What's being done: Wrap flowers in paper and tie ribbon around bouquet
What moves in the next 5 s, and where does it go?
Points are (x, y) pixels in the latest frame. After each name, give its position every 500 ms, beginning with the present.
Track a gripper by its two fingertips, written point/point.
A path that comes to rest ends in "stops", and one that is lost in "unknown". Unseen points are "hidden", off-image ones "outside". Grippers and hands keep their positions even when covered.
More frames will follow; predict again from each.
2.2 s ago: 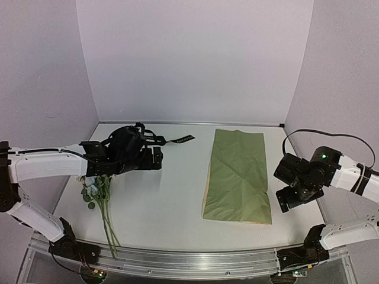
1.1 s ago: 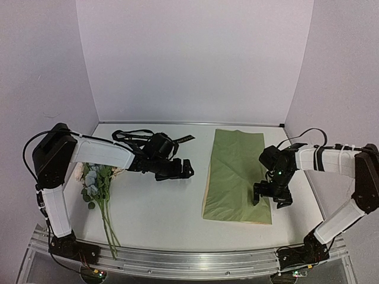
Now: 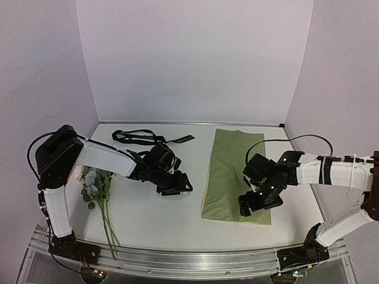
green and tan wrapping paper: (237, 177) (237, 175) (236, 175) (235, 170) (232, 169) (229, 172) (224, 172) (221, 171) (225, 174) (223, 171) (217, 166)
robot's left gripper: (180, 193)/(192, 190) (176, 190)/(188, 187) (172, 190)/(185, 187) (172, 190)/(184, 187) (170, 189)/(183, 184) (175, 192)/(189, 184) (164, 207)/(180, 195) (175, 210)/(185, 190) (184, 205)/(189, 188) (185, 192)/(186, 191) (175, 159)/(175, 159)
robot's right gripper: (242, 214)/(264, 206) (247, 224)/(256, 200) (243, 219)/(246, 197) (239, 209)/(240, 201) (238, 193)/(238, 193) (241, 187)/(241, 187) (233, 169)/(233, 169) (222, 171)/(222, 171) (233, 179)/(234, 179) (236, 181)/(236, 181) (246, 198)/(246, 198)

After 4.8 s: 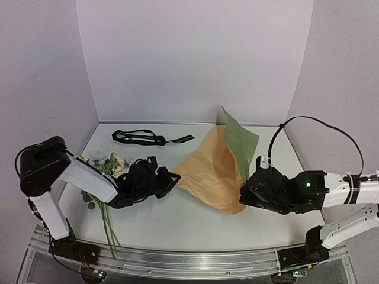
green and tan wrapping paper: (219, 167) (215, 165) (209, 174) (204, 177) (204, 177) (206, 179) (208, 181) (207, 184) (206, 185) (204, 185) (203, 185)
robot's left gripper: (179, 177)/(180, 177) (169, 163)/(170, 163) (150, 173)/(150, 173) (134, 171)/(134, 170) (139, 158)/(139, 158) (140, 162)/(140, 162) (141, 162)/(141, 162) (139, 169)/(139, 169) (136, 164)/(138, 164) (114, 155)/(132, 148) (82, 186)/(101, 172)
robot's right gripper: (242, 190)/(242, 190) (246, 202)/(248, 203) (254, 203)/(279, 200) (265, 209)/(288, 202) (241, 205)/(264, 208) (246, 204)/(263, 212) (251, 203)/(252, 203) (249, 211)/(254, 213) (250, 209)/(273, 212) (250, 209)/(274, 207) (223, 199)/(246, 199)

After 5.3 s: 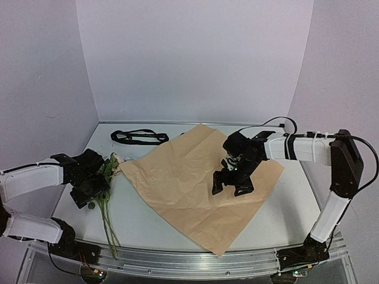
green and tan wrapping paper: (203, 185) (203, 185) (203, 185) (203, 185) (204, 189) (205, 193) stops
bunch of blue and peach flowers: (101, 186) (101, 186) (98, 181) (91, 168) (133, 149) (175, 130) (191, 140) (207, 150) (213, 154) stops
robot's left gripper: (86, 202)/(105, 189) (95, 210)/(110, 200) (101, 205)/(107, 201) (97, 190)/(98, 189) (110, 155)/(112, 154) (169, 150)/(170, 150) (207, 154)/(208, 154) (207, 167)/(212, 167) (192, 163)/(207, 162) (133, 174)/(151, 166) (126, 201)/(141, 190)
robot's right gripper: (213, 193)/(235, 195) (211, 195)/(233, 196) (212, 199)/(233, 200) (212, 201)/(232, 203) (210, 205)/(230, 207) (218, 206)/(240, 211) (249, 189)/(273, 195) (256, 198)/(280, 203) (254, 201)/(279, 204) (250, 203)/(274, 205) (251, 212)/(273, 205)

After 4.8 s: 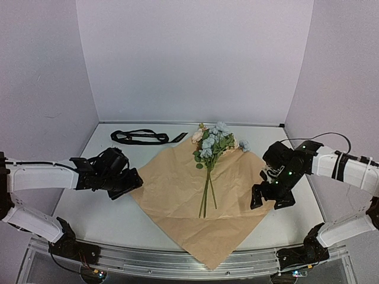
green and tan wrapping paper: (204, 195) (204, 195) (204, 195) (196, 195) (196, 197) (196, 195) (196, 192) (196, 190) stops
bunch of blue and peach flowers: (213, 154) (213, 154) (212, 154) (209, 155) (207, 157) (206, 158) stops
robot's left gripper: (125, 191)/(142, 182) (133, 202)/(143, 192) (140, 202)/(143, 198) (134, 193)/(134, 193) (131, 197)/(131, 197) (130, 199)/(130, 199) (125, 201)/(126, 200) (117, 191)/(125, 182) (143, 179)/(152, 176) (178, 207)/(183, 208) (187, 210)/(191, 211)
robot's right gripper: (251, 208)/(275, 208) (249, 213)/(270, 203) (246, 213)/(264, 200) (239, 234)/(246, 210) (231, 256)/(226, 229) (214, 257)/(209, 236) (207, 240)/(207, 239) (215, 205)/(215, 205) (216, 197)/(218, 196) (215, 193)/(218, 190) (222, 189)/(236, 180)

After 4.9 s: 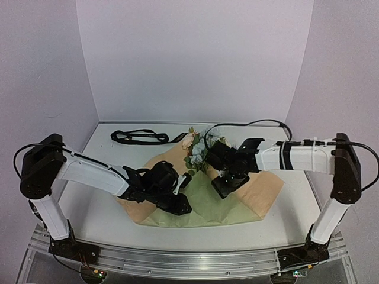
robot's left gripper: (187, 210)/(191, 211) (190, 209)/(193, 210) (189, 209)/(193, 210) (200, 210)/(204, 213) (213, 221)/(216, 225) (219, 219)/(221, 222) (220, 220)/(222, 222) stops
robot's right gripper: (220, 191)/(234, 181) (234, 207)/(239, 206) (242, 217)/(245, 217) (244, 209)/(251, 209) (259, 213)/(274, 215) (262, 218)/(277, 223) (258, 216)/(268, 223) (256, 210)/(261, 215) (260, 215)/(262, 216) (258, 210)/(258, 210) (252, 200)/(252, 200)

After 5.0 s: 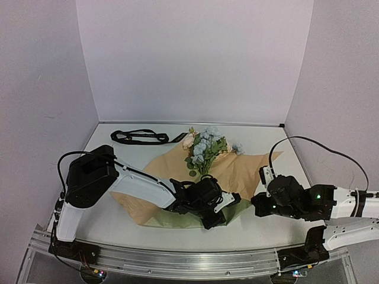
green and tan wrapping paper: (195, 186) (189, 187) (194, 188) (198, 190) (196, 191) (186, 191) (180, 193) (177, 195) (176, 198) stops
bunch of blue and peach flowers: (205, 160) (207, 161) (208, 162) (209, 163) (210, 163) (209, 164) (208, 165) (207, 167) stops
robot's left gripper: (223, 221)/(224, 223) (223, 221)/(224, 224) (203, 207)/(207, 210) (170, 223)/(173, 226) (175, 227)/(177, 228) (175, 225)/(177, 226) (170, 218)/(172, 219) (158, 176)/(170, 176) (167, 178)/(179, 178) (179, 178)/(179, 178) (176, 177)/(176, 177)
robot's right gripper: (252, 200)/(252, 200) (248, 202)/(248, 202) (253, 202)/(253, 202) (262, 197)/(262, 197) (254, 198)/(254, 198) (211, 195)/(211, 195) (192, 197)/(192, 197) (186, 204)/(186, 204) (183, 206)/(184, 206) (182, 208)/(184, 209) (191, 211)/(201, 212)

